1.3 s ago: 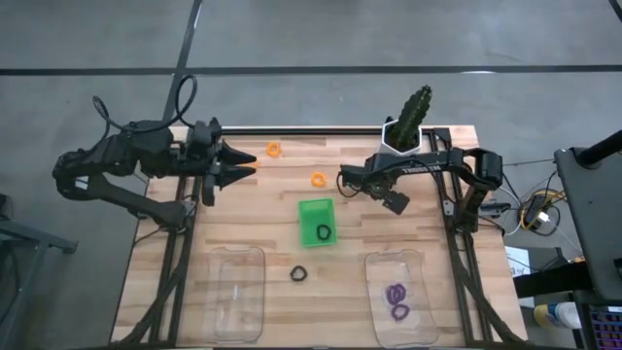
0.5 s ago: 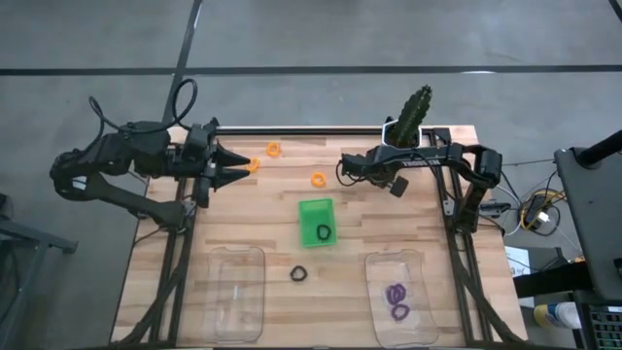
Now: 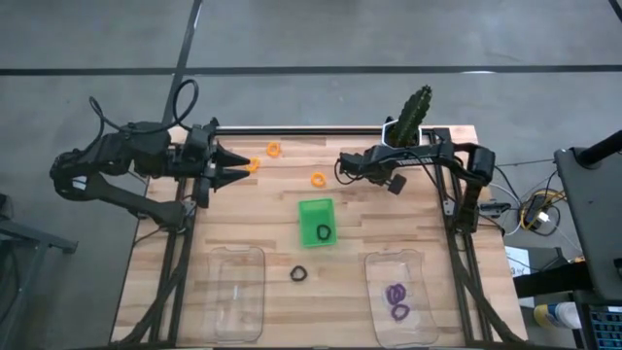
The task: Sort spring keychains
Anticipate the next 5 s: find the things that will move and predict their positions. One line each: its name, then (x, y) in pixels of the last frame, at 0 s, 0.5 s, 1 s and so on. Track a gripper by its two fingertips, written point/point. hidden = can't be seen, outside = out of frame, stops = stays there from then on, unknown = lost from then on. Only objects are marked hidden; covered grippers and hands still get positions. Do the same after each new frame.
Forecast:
black spring keychain: hidden hidden hidden (369, 187) (363, 199) (363, 199) (363, 199) (363, 199) (363, 197) hidden hidden
robot's right gripper: (376, 176)/(376, 176) (378, 174)/(378, 174) (375, 180)/(375, 180) (365, 193)/(365, 193) (361, 200)/(361, 200) (356, 206)/(357, 205) (354, 204)/(363, 198) (353, 206)/(360, 200) (357, 209)/(360, 206) (346, 202)/(346, 202) (314, 212)/(314, 212)

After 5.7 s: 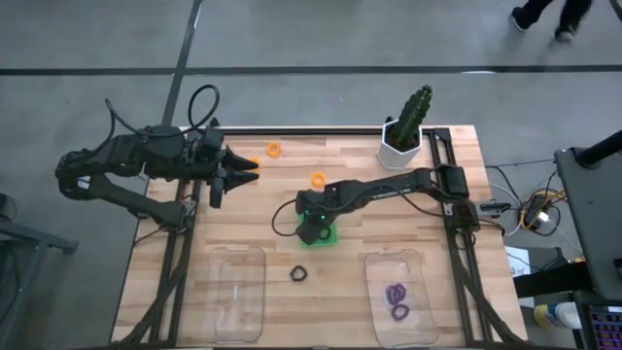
robot's left gripper: (257, 166)/(258, 174) (256, 171)/(258, 180) (253, 176)/(254, 185) stops
robot's right gripper: (311, 225)/(312, 224) (295, 234)/(301, 226) (297, 278)/(296, 267) (302, 295)/(301, 286) (298, 285)/(298, 276) (297, 289)/(296, 280) (298, 284)/(298, 280) (287, 284)/(287, 284) (307, 252)/(307, 252) (313, 222)/(313, 221) (313, 221)/(315, 219)

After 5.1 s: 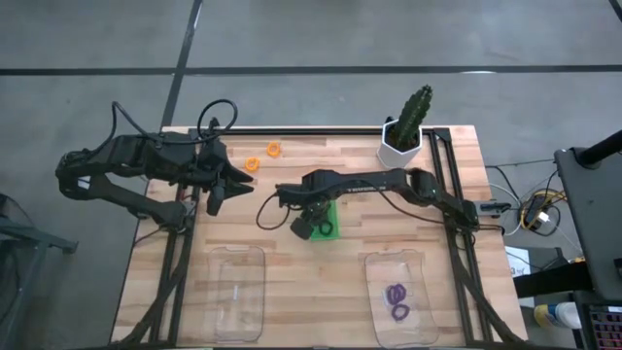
robot's left gripper: (252, 180)/(253, 188) (247, 179)/(250, 187) (252, 172)/(258, 179) (257, 169)/(264, 173) (251, 166)/(258, 169) (250, 162)/(257, 165) (256, 161)/(263, 163) (251, 163)/(258, 165) (252, 171)/(260, 172) (249, 171)/(257, 172) (250, 166)/(258, 168)
robot's right gripper: (313, 221)/(316, 216) (300, 241)/(307, 232) (310, 232)/(313, 224) (330, 203)/(332, 193) stops

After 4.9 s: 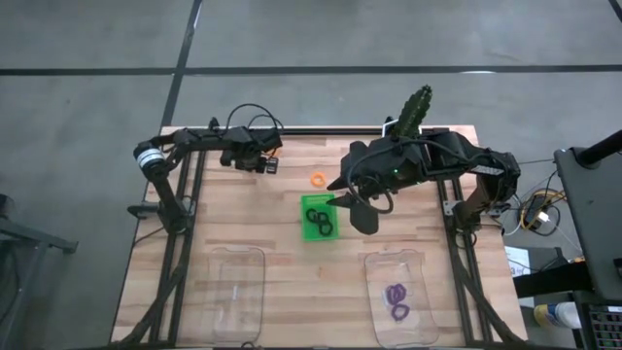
orange spring keychain: hidden hidden (252, 168) hidden hidden hidden (233, 280) hidden hidden (241, 295) (241, 295)
robot's left gripper: (248, 167)/(256, 168) (250, 166)/(258, 168) (255, 170)/(256, 171) (255, 170)/(255, 170) (253, 204)/(253, 204) (223, 280)/(223, 280) (228, 287)/(229, 287) (232, 278)/(239, 284) (251, 244)/(258, 251) (248, 169)/(255, 172) (249, 177)/(256, 180)
robot's right gripper: (328, 203)/(328, 191) (328, 203)/(328, 191) (328, 202)/(328, 190) (323, 199)/(324, 187) (321, 190)/(322, 179) (317, 185)/(320, 174) (314, 193)/(317, 182) (307, 192)/(311, 183) (302, 240)/(306, 232) (299, 268)/(304, 261) (308, 191)/(315, 187)

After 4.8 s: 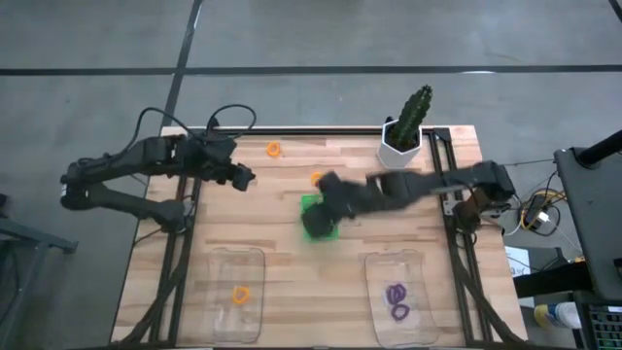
orange spring keychain: (318, 180) (318, 180) (318, 180) (318, 180) (318, 180) hidden (308, 154) (297, 157) (285, 161) (277, 164) (264, 196)
robot's left gripper: (247, 173)/(254, 176) (253, 188)/(260, 190) (261, 197)/(266, 198) (261, 196)/(266, 198) (262, 195)/(267, 196) (262, 192)/(267, 193) (261, 178)/(266, 180) (267, 159)/(272, 159) (273, 160)/(279, 161) (280, 167)/(281, 167) (270, 190)/(270, 191)
robot's right gripper: (301, 217)/(308, 212) (321, 166)/(327, 164) (317, 171)/(322, 169) (318, 176)/(323, 172) (322, 183)/(326, 179) (324, 179)/(324, 179) (318, 156)/(318, 156) (303, 158)/(303, 158) (289, 163)/(289, 163) (284, 166)/(284, 166) (286, 168)/(293, 156)

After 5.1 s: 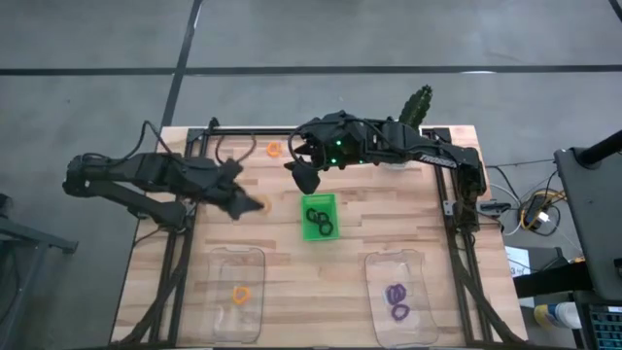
orange spring keychain: (261, 204) (232, 260) (229, 279) (236, 286) stops
robot's left gripper: (263, 205)/(263, 206) (225, 267)/(226, 268) (226, 282)/(227, 283) (221, 275)/(225, 283) (240, 243)/(244, 247) (247, 179)/(247, 181) (247, 175)/(246, 177) (240, 158)/(242, 160) (256, 160)/(262, 161) (264, 150)/(271, 151) (280, 143)/(286, 145)
robot's right gripper: (286, 166)/(295, 153) (287, 159)/(296, 146) (287, 159)/(296, 146) (287, 157)/(297, 144) (287, 137)/(296, 127) (283, 139)/(293, 131) (274, 143)/(283, 139) (295, 175)/(296, 175) (302, 182)/(302, 182) (311, 180)/(311, 180) (315, 180)/(315, 180)

